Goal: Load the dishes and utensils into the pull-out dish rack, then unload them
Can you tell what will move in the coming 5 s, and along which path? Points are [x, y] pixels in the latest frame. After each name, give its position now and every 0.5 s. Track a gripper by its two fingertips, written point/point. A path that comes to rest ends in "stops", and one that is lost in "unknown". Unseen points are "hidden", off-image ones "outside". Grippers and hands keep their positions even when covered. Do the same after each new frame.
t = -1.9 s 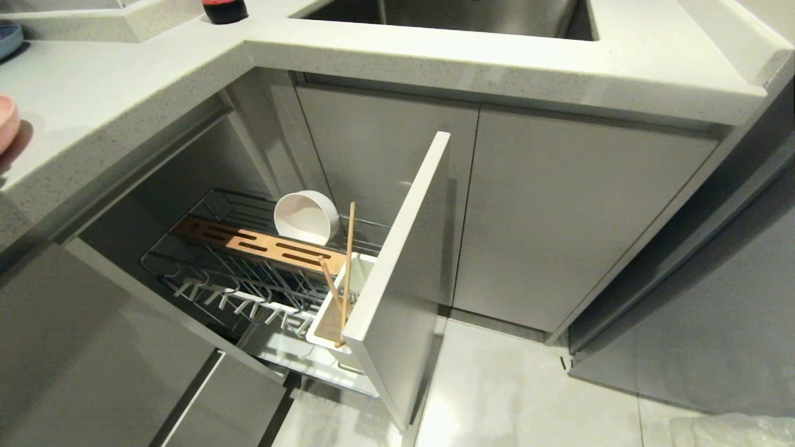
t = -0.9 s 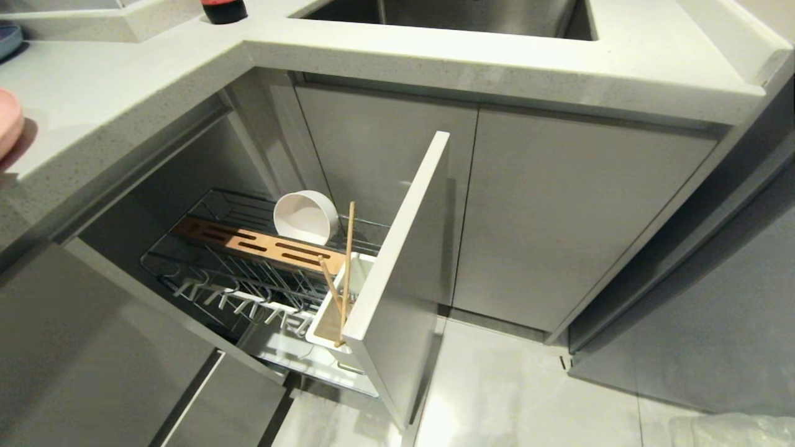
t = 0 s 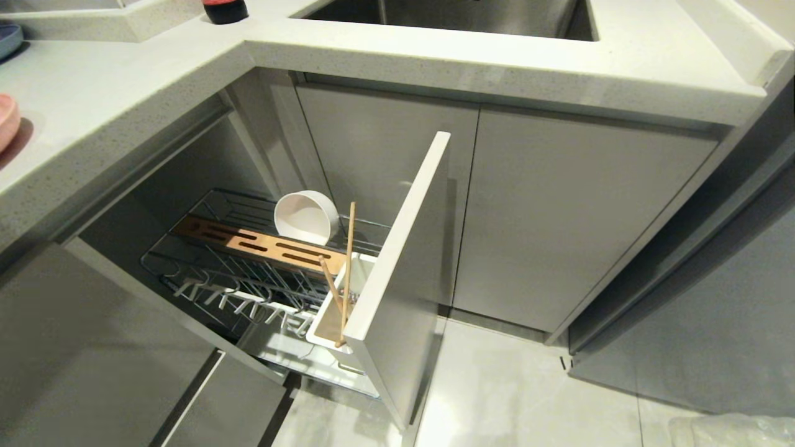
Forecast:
metal spoon: hidden [30, 51] hidden hidden hidden hidden hidden [345, 290] [344, 296] stops
robot's left gripper: outside [39, 104]/[40, 103] [200, 176]/[201, 176] [247, 233]/[248, 233] [280, 251]/[282, 251] [304, 264]/[305, 264] [321, 276]/[322, 276] [328, 292]/[330, 292] [325, 299]/[326, 299] [329, 305]/[330, 305] [337, 300]/[338, 300]

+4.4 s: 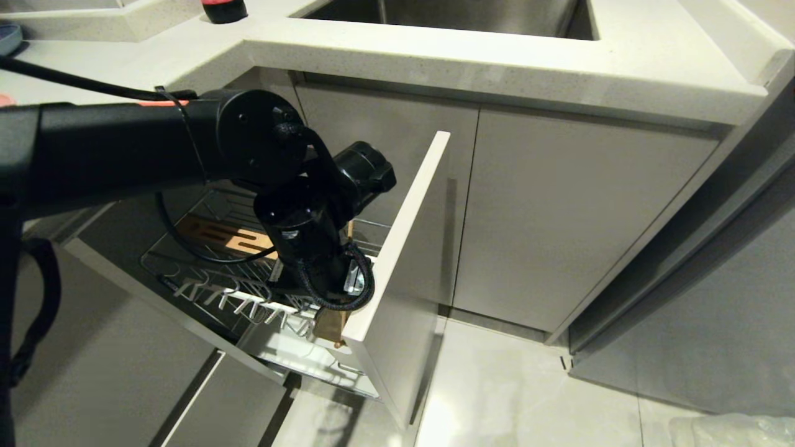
wooden chopstick: [348, 271] [349, 272] [350, 273] [350, 273] [351, 273] [351, 273] [352, 273] [345, 291] stops
robot's left gripper: [327, 304]/[328, 304] [336, 300]/[337, 300] [337, 303]/[338, 303] [336, 305]/[337, 305] [332, 297]/[333, 298] [332, 298]/[333, 298] [334, 302]/[335, 302] [327, 302]/[340, 302] [312, 298]/[358, 300] [293, 282]/[356, 284] [268, 254]/[328, 253]

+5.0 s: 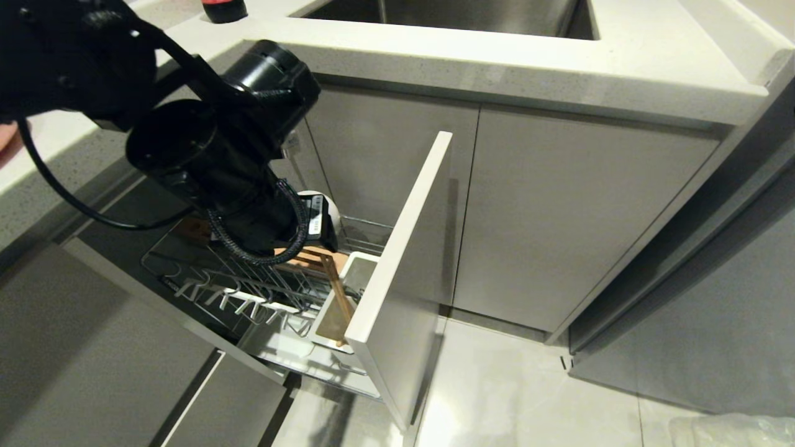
robot's left gripper: [268, 254]/[328, 253] [244, 209]/[246, 209] [54, 33]/[56, 32] outside outside outside outside/[11, 105] outside/[36, 120] outside/[42, 123] outside/[49, 124] outside/[32, 129]

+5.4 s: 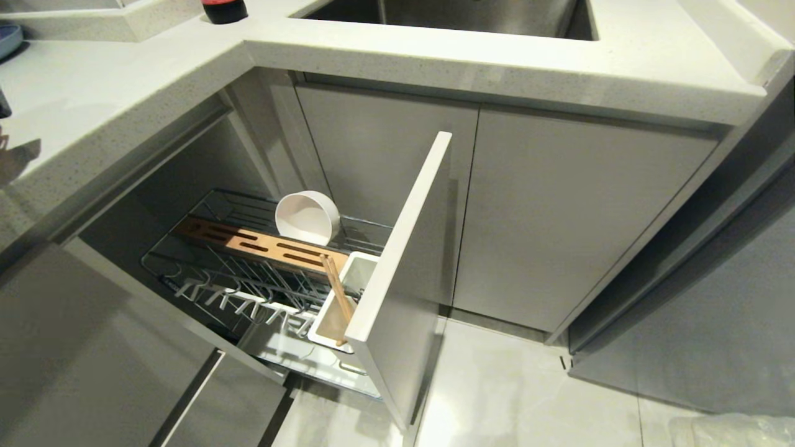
pink dish: hidden hidden hidden hidden [117, 132] [178, 189] [224, 223] [255, 238] [263, 247] [253, 239] [263, 239]
robot's left gripper: outside outside outside outside [139, 2]/outside [233, 129]/[235, 127] [242, 150]/[244, 149] [271, 167]/[273, 166] [282, 179]/[284, 177] [274, 170]/[277, 169] [278, 172]/[280, 171]

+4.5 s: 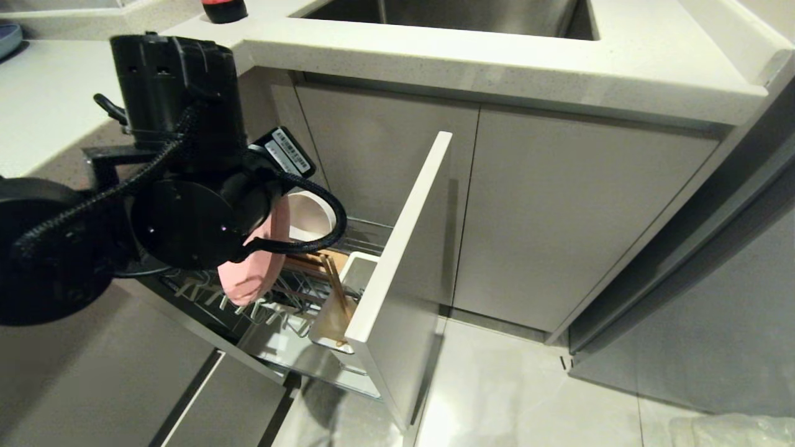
pink dish: [252, 238] [263, 239] [275, 240] [274, 238] [263, 234] [265, 231] [270, 233] [274, 237] [266, 236] [257, 230] [255, 227]
robot's left gripper: [273, 169]/[276, 168] [279, 173]/[281, 171] [297, 154]/[299, 152] [279, 163]/[280, 161] [265, 163]/[266, 161] [261, 162]/[263, 160] [267, 167]/[269, 165] [271, 171]/[272, 169] [261, 169]/[262, 167] [251, 168]/[252, 166] [251, 177]/[252, 175]

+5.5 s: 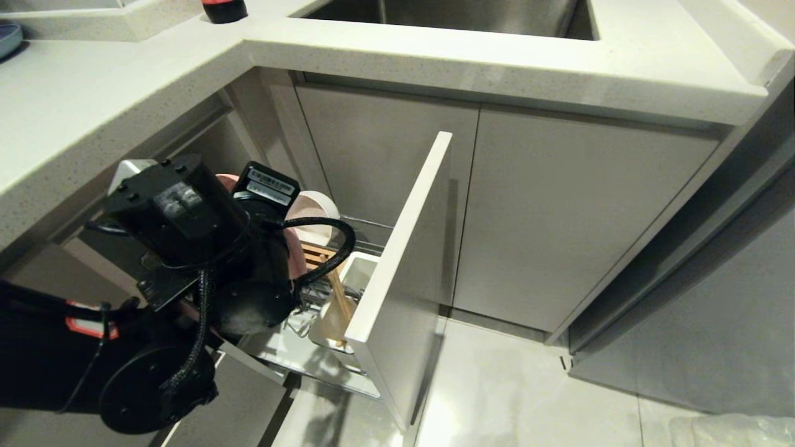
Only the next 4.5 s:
robot's left gripper: [253, 187]/[254, 185] [251, 182]/[252, 180] [249, 175]/[250, 173] [252, 183]/[253, 182] [253, 191]/[254, 190] [243, 170]/[244, 168] [245, 169]/[246, 167] [250, 184]/[251, 182] [256, 191]/[257, 189] [252, 180]/[253, 179]

